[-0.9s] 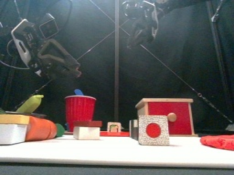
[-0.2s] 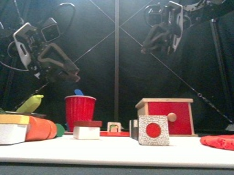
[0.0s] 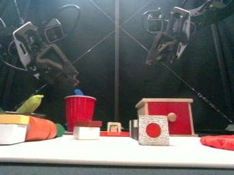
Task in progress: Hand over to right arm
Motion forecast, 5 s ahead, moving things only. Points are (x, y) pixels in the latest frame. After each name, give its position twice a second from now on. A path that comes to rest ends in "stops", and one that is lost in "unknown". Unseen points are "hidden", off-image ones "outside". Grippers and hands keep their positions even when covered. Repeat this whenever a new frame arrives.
spoon with lime green handle: (20, 111) (20, 111) (20, 111) (20, 111) (20, 111) (20, 111) (20, 111) (21, 108) (21, 105) (22, 102) (48, 60)
robot's left gripper: (63, 70) (58, 60) (55, 48) (50, 50) (37, 58) (31, 72) (24, 84) (21, 92) (20, 96) (28, 80) (48, 34)
robot's right gripper: (155, 51) (158, 55) (158, 54) (158, 55) (158, 59) (157, 67) (156, 70) (156, 71) (156, 72) (156, 72) (151, 65)

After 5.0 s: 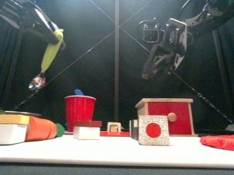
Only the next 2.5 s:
spoon with lime green handle: (48, 60) (81, 35) (115, 43) (134, 47) (142, 48) (146, 46)
robot's left gripper: (48, 34) (74, 9) (108, 18) (119, 23) (131, 23) (132, 24)
robot's right gripper: (151, 65) (155, 31) (159, 31) (161, 33) (155, 40) (151, 38)

